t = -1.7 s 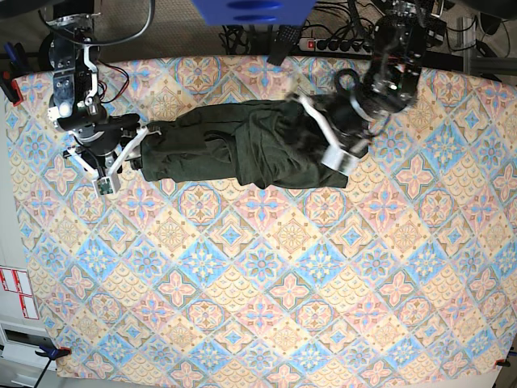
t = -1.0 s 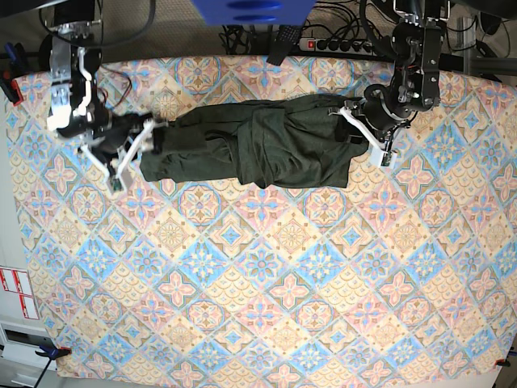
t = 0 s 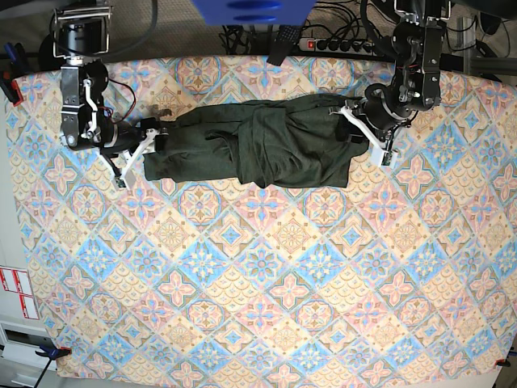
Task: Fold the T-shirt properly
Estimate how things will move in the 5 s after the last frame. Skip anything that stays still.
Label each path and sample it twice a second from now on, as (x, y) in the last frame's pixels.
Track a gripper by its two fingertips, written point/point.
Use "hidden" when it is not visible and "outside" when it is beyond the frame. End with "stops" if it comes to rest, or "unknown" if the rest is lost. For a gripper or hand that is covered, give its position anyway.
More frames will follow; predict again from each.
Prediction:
dark green T-shirt: (257, 144) (264, 143) (255, 145) (243, 147) (230, 150) (237, 149) (250, 147) (258, 145) (263, 144) stops
robot's left gripper: (347, 134)/(336, 132) (347, 134)/(336, 132) (345, 135)/(338, 133) (343, 142)/(336, 141) (360, 149)/(353, 148) (366, 150)/(359, 149) (366, 143)/(360, 142) (365, 141)/(358, 141) (364, 145)/(358, 145) (351, 145)/(344, 144) (351, 141)/(344, 140)
robot's right gripper: (162, 133)/(144, 135) (193, 139)/(175, 143) (165, 151)/(162, 150) (130, 162)/(128, 161) (131, 167)/(128, 167) (221, 155)/(218, 156) (262, 150)/(259, 151) (295, 128)/(289, 137) (248, 173)/(239, 181) (271, 135)/(264, 146) (283, 156)/(278, 168)

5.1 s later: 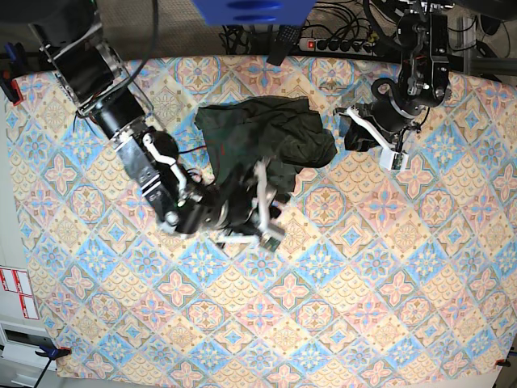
robot's left gripper: (350, 143)/(344, 142) (315, 154)/(308, 151) (316, 154)/(309, 152) (293, 135)/(287, 133) (295, 137)/(289, 134) (299, 121)/(293, 118) (324, 119)/(318, 116) stops
robot's right gripper: (279, 183)/(272, 195) (276, 143)/(272, 150) (268, 175)/(263, 181) (266, 173)/(262, 179) (270, 173)/(260, 190) (291, 156)/(282, 173) (293, 154)/(284, 171) (281, 153)/(277, 160) (293, 167)/(291, 170) (279, 184)/(277, 188) (277, 179)/(269, 191)

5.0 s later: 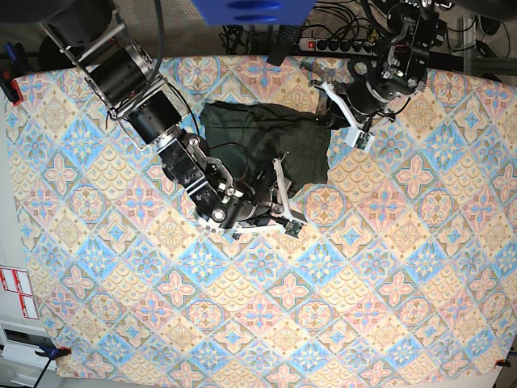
robot's left gripper: (325, 119)/(318, 117) (324, 124)/(318, 121) (324, 123)/(318, 121) (325, 123)/(318, 120) (322, 127)/(316, 125) (313, 151)/(306, 148) (318, 144)/(300, 143) (317, 144)/(300, 149) (311, 143)/(296, 149) (295, 151)/(283, 155) (295, 153)/(295, 153)
robot's right gripper: (277, 179)/(269, 191) (264, 170)/(259, 177) (274, 185)/(272, 188) (256, 210)/(255, 212) (263, 174)/(254, 185) (263, 181)/(253, 193) (260, 180)/(250, 192) stops

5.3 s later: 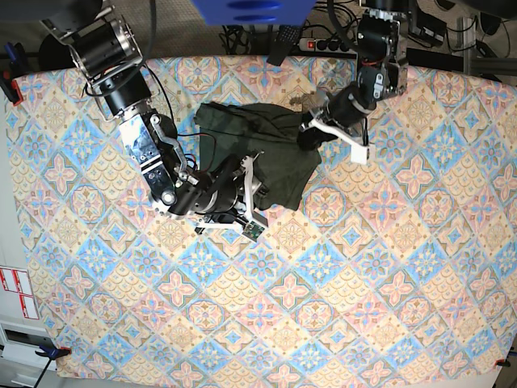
dark green T-shirt: (257, 153) (259, 150) (261, 146) (260, 146) (260, 146) (258, 150) (255, 153) (253, 157) (252, 158) stops
robot's left gripper: (296, 144)/(295, 145) (301, 133)/(300, 133) (300, 118)/(299, 118) (304, 105)/(303, 105) (284, 110)/(283, 109) (263, 108)/(262, 107) (272, 129)/(271, 129) (280, 164)/(279, 164) (252, 183)/(251, 183) (283, 198)/(282, 198) (368, 163)/(367, 163)
robot's right gripper: (256, 181)/(246, 193) (256, 181)/(246, 193) (250, 175)/(240, 186) (239, 182)/(229, 192) (241, 205)/(230, 215) (219, 197)/(216, 200) (215, 175)/(212, 177) (195, 136)/(192, 138) (211, 110)/(208, 113) (201, 117)/(198, 121) (261, 131)/(259, 135)

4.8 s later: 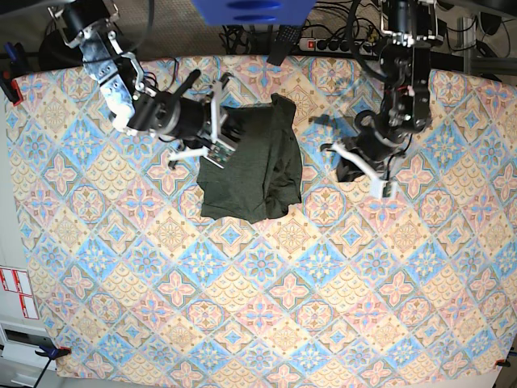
dark green T-shirt: (250, 162) (250, 162) (250, 161) (244, 162) (212, 169) (179, 175) (158, 178) (143, 178) (139, 177) stops
robot's left gripper: (339, 174)/(338, 174) (369, 152)/(368, 152) (370, 145)/(369, 145) (371, 146)/(370, 146) (371, 150)/(370, 150) (371, 154)/(370, 154) (371, 159)/(370, 159) (371, 160)/(370, 160) (371, 160)/(370, 160) (380, 141)/(379, 141) (402, 78)/(401, 78)
robot's right gripper: (235, 125)/(232, 129) (277, 139)/(275, 143) (283, 133)/(280, 136) (284, 128)/(281, 130) (242, 150)/(240, 152) (196, 160)/(194, 162) (179, 158)/(177, 160) (170, 155)/(168, 158) (169, 158)/(167, 160) (137, 143)/(134, 145) (117, 68)/(114, 70)

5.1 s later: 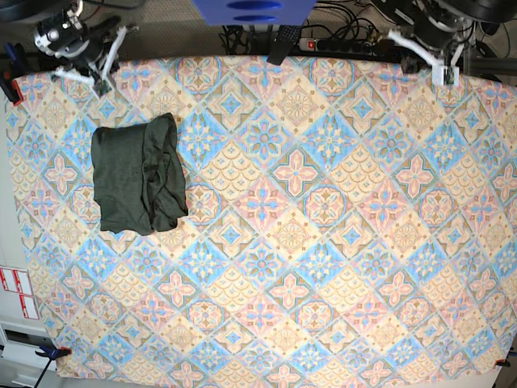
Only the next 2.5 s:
robot's left gripper: (401, 62)/(400, 62) (393, 11)/(392, 11) (356, 5)/(355, 5) outside outside (308, 14)/(307, 14)
robot's right gripper: (113, 55)/(111, 56) (132, 7)/(130, 7) outside outside outside outside

